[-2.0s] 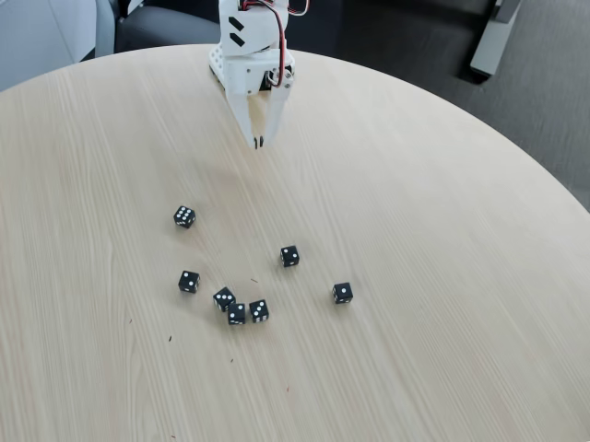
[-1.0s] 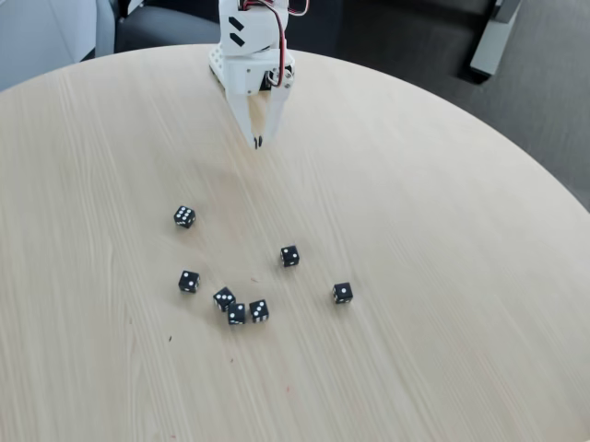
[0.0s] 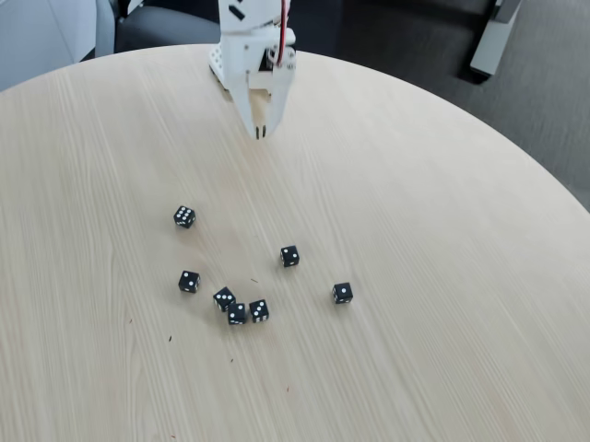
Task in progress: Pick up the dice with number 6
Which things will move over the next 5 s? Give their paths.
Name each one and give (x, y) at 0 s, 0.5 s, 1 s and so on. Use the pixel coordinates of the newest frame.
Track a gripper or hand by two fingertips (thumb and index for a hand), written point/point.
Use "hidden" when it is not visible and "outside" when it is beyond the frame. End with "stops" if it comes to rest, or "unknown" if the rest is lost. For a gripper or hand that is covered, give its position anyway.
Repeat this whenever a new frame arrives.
white robot gripper: (257, 139)/(264, 137) (257, 171)/(275, 173) (234, 189)/(257, 198) (212, 207)/(239, 223) (189, 225)/(221, 248) (183, 248)/(218, 271) (180, 238)/(217, 266) (174, 226)/(213, 260) (181, 207)/(221, 244) (177, 208)/(209, 244) (168, 208)/(175, 249)
human hand: outside (567, 440)/(541, 438) (556, 438)/(521, 433) (545, 436)/(502, 428) (535, 433)/(482, 424) (539, 433)/(486, 419) (549, 424)/(493, 414) (555, 419)/(502, 409) (566, 434)/(520, 420) (565, 433)/(520, 403) (554, 425)/(524, 369)

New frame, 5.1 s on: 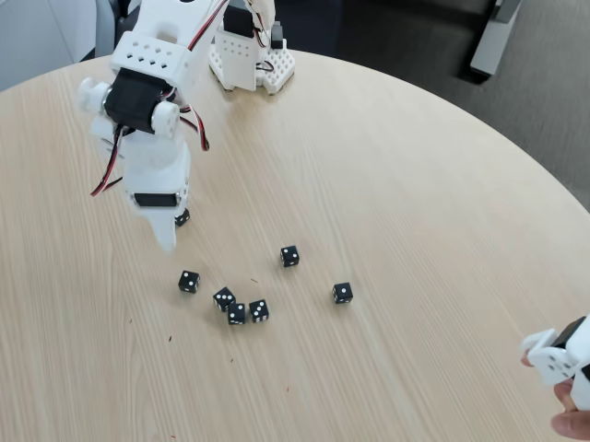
white robot gripper: (166, 208)/(169, 250) (166, 208)/(164, 253) (166, 208)/(160, 256) (166, 207)/(166, 249) (160, 203)/(169, 237) (145, 200)/(156, 242) (150, 208)/(157, 251) (166, 210)/(177, 254) (182, 212)/(196, 256) (181, 211)/(192, 243) (181, 211)/(189, 233)
human hand: (552, 424)/(525, 362) (543, 418)/(519, 359) (544, 421)/(523, 365) (567, 434)/(542, 386) (576, 439)/(545, 397) (554, 439)/(514, 389) (541, 433)/(504, 383) outside outside outside outside

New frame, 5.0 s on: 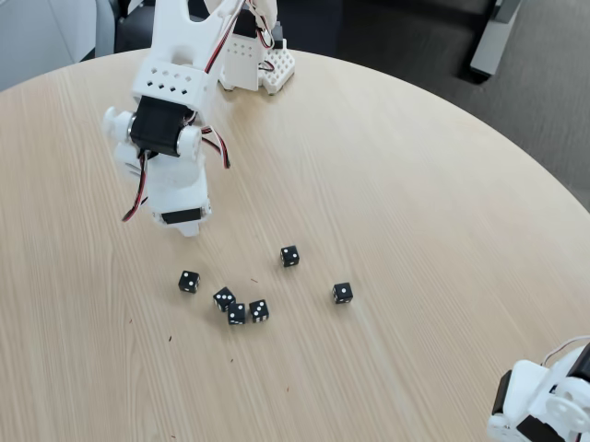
black die with white pips: hidden hidden hidden (180, 92) (224, 114) (238, 159) (240, 153) (242, 139) (242, 145) (242, 150) (243, 150)
white robot gripper: (181, 211)/(189, 233) (181, 211)/(189, 233) (162, 134)/(173, 152) (174, 85)/(190, 98) (217, 107)/(236, 116) (230, 152)/(248, 157) (232, 149)/(250, 151) (233, 135)/(251, 136) (233, 140)/(250, 142) (233, 147)/(250, 147) (235, 147)/(251, 147)

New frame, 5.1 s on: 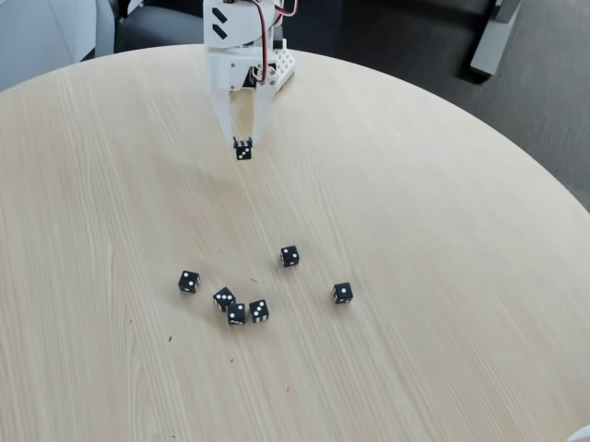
black die with white pips: (243, 150) (242, 150) (241, 150) (241, 150) (241, 150) (241, 150) (249, 150) (259, 151) stops
white robot gripper: (235, 147)/(252, 146) (234, 147)/(251, 148) (234, 146)/(250, 148) (233, 146)/(250, 148) (233, 146)/(250, 148) (234, 146)/(250, 148) (241, 147)/(257, 148) (251, 148)/(268, 148) stops

